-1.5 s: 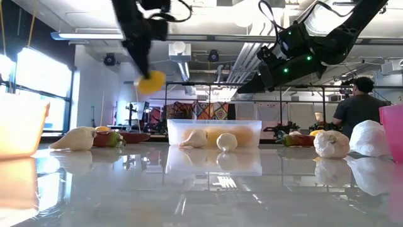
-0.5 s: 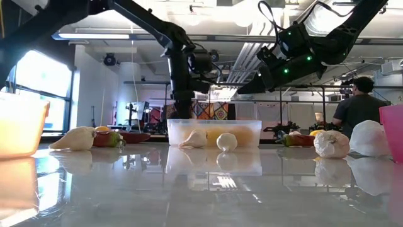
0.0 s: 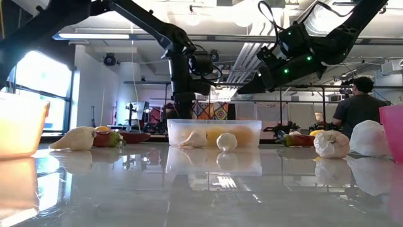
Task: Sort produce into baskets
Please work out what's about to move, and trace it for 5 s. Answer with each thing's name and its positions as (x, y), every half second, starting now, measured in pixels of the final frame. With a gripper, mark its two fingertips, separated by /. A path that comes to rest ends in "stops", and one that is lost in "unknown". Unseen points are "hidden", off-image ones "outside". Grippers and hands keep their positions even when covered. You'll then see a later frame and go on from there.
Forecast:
yellow lemon: (319, 137) (319, 137) (319, 137) (319, 137) (319, 137) (319, 137) (319, 137) (318, 137) (311, 126) (272, 95) (233, 115)
robot's left gripper: (184, 125)/(185, 127) (199, 114)/(201, 114) (208, 91)/(209, 91) (182, 72)/(182, 71) (174, 78)/(173, 78) stops
robot's right gripper: (238, 93)/(238, 93) (242, 99)/(242, 99) (278, 110)/(278, 110) (311, 122)/(314, 121) (309, 126)/(323, 123) (304, 120)/(316, 115) (312, 134)/(323, 129) (316, 136)/(324, 133) (315, 131)/(322, 129) (273, 93)/(280, 93) (224, 109)/(232, 112)

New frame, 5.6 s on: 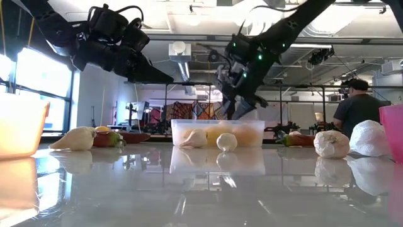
robot's left gripper: (173, 81)/(172, 80) (173, 81)/(172, 81) (173, 84)/(172, 83) (167, 92)/(167, 92) (130, 94)/(130, 94) (107, 105)/(116, 107) (96, 125)/(106, 129) (96, 131)/(106, 135) (99, 125)/(109, 129) (101, 126)/(113, 128) (99, 130)/(110, 132)
robot's right gripper: (222, 117)/(233, 120) (224, 113)/(228, 114) (224, 123)/(224, 123) (236, 111)/(236, 111) (240, 92)/(240, 92) (241, 94)/(241, 94) (242, 97)/(242, 97) stops

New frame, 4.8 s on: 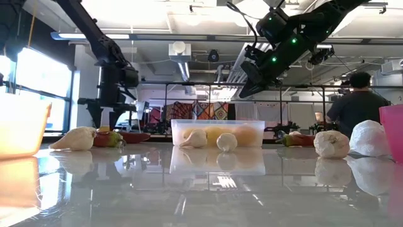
yellow lemon: (103, 134) (102, 134) (102, 134) (99, 134) (97, 134) (97, 134) (98, 134) (102, 134) (104, 134) (121, 125) (147, 109)
robot's left gripper: (99, 130)/(110, 133) (99, 130)/(109, 132) (101, 131)/(111, 133) (98, 131)/(106, 133) (99, 130)/(103, 132) (103, 123)/(106, 124) (91, 126)/(101, 130) (92, 131)/(102, 134) (93, 131)/(97, 133) (98, 127)/(102, 129) (121, 111)/(125, 112)

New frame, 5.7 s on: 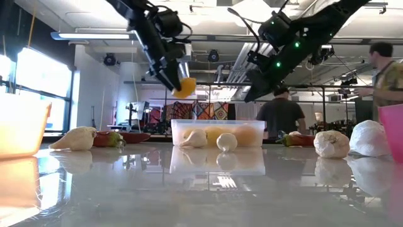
yellow lemon: (184, 88) (193, 102) (201, 117) (209, 126) (212, 130) (214, 133) stops
robot's left gripper: (174, 93)/(177, 91) (192, 112)/(196, 111) (195, 116)/(199, 116) (198, 118)/(202, 119) (210, 119)/(211, 119) (216, 111)/(216, 111) (235, 94)/(235, 94) (215, 80)/(216, 80) (191, 75)/(191, 75) (190, 81)/(190, 81) (189, 85)/(189, 85)
robot's right gripper: (245, 101)/(245, 101) (249, 98)/(249, 98) (251, 99)/(251, 99) (252, 100)/(252, 100) (252, 100)/(252, 100) (252, 99)/(252, 99) (247, 96)/(247, 96) (247, 98)/(247, 98) (247, 104)/(247, 104) (247, 107)/(247, 107) (248, 109)/(248, 109)

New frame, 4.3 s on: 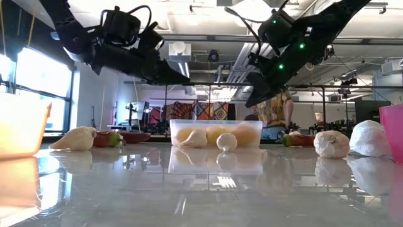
small white garlic bulb: (295, 137) (295, 137) (295, 137) (295, 137) (295, 137) (295, 137) (295, 137) (295, 137) (295, 137) (295, 137) (312, 130)
robot's left gripper: (190, 82)/(190, 82) (188, 86)/(188, 86) (182, 87)/(182, 87) (175, 91)/(175, 91) stops
robot's right gripper: (247, 107)/(247, 107) (248, 109)/(248, 109) (251, 114)/(251, 114) (279, 117)/(279, 117) (289, 122)/(300, 121) (287, 130)/(299, 128) (288, 136)/(300, 133) (287, 129)/(299, 127) (285, 123)/(298, 122) (291, 137)/(303, 135) (308, 123)/(318, 120)

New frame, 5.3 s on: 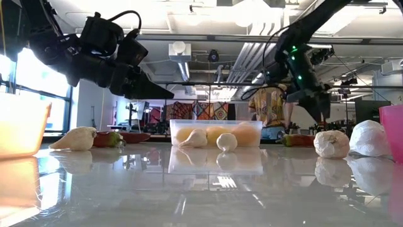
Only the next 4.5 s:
small white garlic bulb: (322, 125) hidden hidden hidden (326, 136) hidden hidden hidden hidden hidden
robot's left gripper: (174, 97)/(174, 97) (174, 96)/(174, 96) (175, 92)/(175, 92) (176, 91)/(176, 91) (181, 85)/(181, 85) (179, 89)/(179, 89) stops
robot's right gripper: (321, 122)/(328, 118) (335, 141)/(344, 135) (342, 138)/(346, 134) (338, 106)/(341, 104) (316, 104)/(320, 103) (324, 132)/(331, 125) (315, 136)/(327, 131) (319, 136)/(329, 132) (329, 132)/(328, 127) (322, 135)/(320, 130)

